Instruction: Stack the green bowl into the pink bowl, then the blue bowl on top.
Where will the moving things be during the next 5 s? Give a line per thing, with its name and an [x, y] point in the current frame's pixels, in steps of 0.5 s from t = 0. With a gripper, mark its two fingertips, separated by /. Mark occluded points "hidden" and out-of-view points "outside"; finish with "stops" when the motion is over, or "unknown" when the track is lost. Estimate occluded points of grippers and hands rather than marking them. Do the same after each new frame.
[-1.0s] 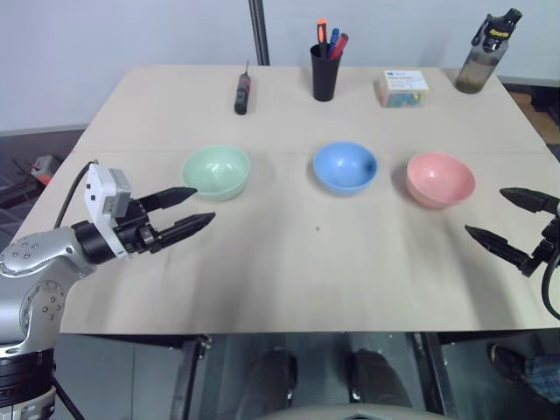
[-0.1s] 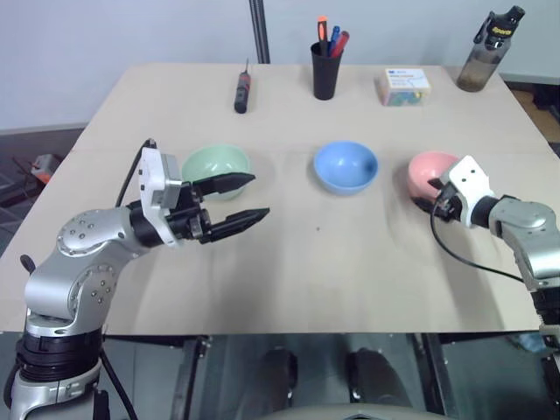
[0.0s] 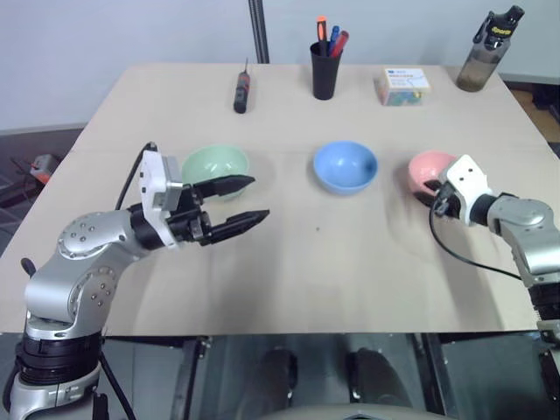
pink bowl: [441, 178] [395, 193] [348, 209] [330, 215] [330, 215] [330, 215] [330, 215] [330, 216] [329, 217] [329, 218] [317, 213]
green bowl: [216, 171] [216, 171] [216, 171] [217, 171] [216, 171] [213, 172] [209, 174] [224, 181] [271, 194] [318, 208] [317, 205]
blue bowl: [345, 167] [341, 165] [338, 163] [337, 162] [337, 162] [337, 162] [337, 162] [337, 161] [336, 159] [335, 156] [331, 155]
left gripper: [255, 179]/[270, 212] [240, 172]/[259, 201] [225, 166]/[248, 191] [212, 173]/[232, 194] [210, 178]/[224, 191] [203, 174]/[214, 185] [197, 170]/[204, 179] [214, 171]/[217, 182] [268, 178]/[267, 202] [323, 186]/[316, 222] [288, 154]/[301, 185]
right gripper: [423, 183]/[413, 193] [379, 199]/[370, 220] [335, 216]/[327, 247] [331, 189]/[316, 234] [352, 171]/[332, 216] [371, 173]/[349, 217] [390, 176]/[365, 218] [397, 176]/[372, 219] [403, 178]/[377, 219] [408, 179]/[381, 220] [393, 160]/[378, 200]

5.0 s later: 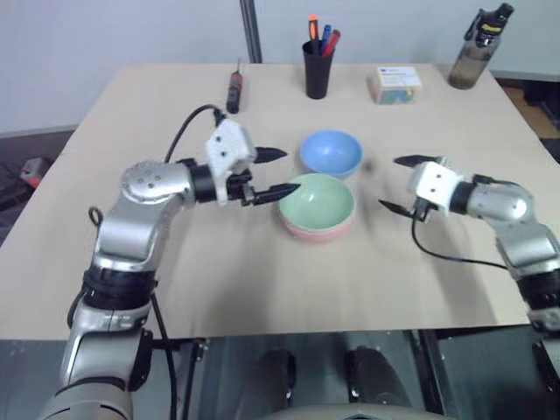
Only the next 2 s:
pink bowl: [317, 213] [314, 217] [319, 220] [321, 220] [326, 224]
green bowl: [317, 205] [313, 211] [322, 213] [322, 214] [328, 219]
blue bowl: [331, 155] [331, 155] [340, 145] [349, 144] [330, 213]
left gripper: [288, 154]/[301, 185] [240, 169]/[265, 202] [230, 175]/[258, 208] [237, 174]/[264, 206] [242, 171]/[270, 203]
right gripper: [393, 160]/[378, 200] [336, 151]/[338, 190] [335, 173]/[334, 178] [355, 172]/[349, 183] [332, 177]/[331, 223]

